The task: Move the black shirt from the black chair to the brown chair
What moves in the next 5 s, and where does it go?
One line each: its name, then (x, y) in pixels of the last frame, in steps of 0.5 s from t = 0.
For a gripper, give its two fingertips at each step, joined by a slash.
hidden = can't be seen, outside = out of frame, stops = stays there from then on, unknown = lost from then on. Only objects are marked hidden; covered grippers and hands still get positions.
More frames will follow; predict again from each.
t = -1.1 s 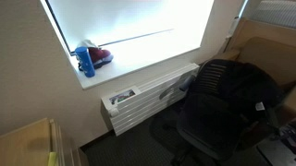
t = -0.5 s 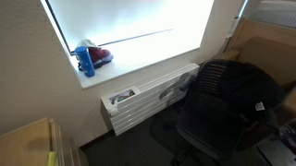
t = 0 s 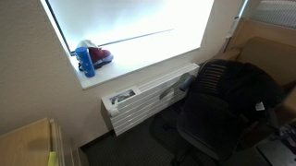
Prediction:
black shirt: (252, 88) (252, 88) (252, 88) (252, 88) (252, 88) (252, 88) (252, 88) (254, 84) (255, 80) (260, 71) (269, 58)
black robot gripper: outside outside (284, 75)/(282, 69) (282, 79)/(280, 73) (279, 84)/(277, 78) (268, 95)/(265, 89) (268, 94)/(267, 92) (272, 79)/(271, 77) (275, 64)/(274, 62) (277, 54)/(276, 52) outside

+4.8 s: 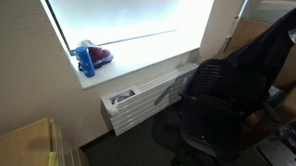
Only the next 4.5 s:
black shirt: (267, 59) (272, 56) (273, 52) (273, 52) (273, 56) (274, 61) (274, 64) (275, 68) (279, 83) (280, 83)

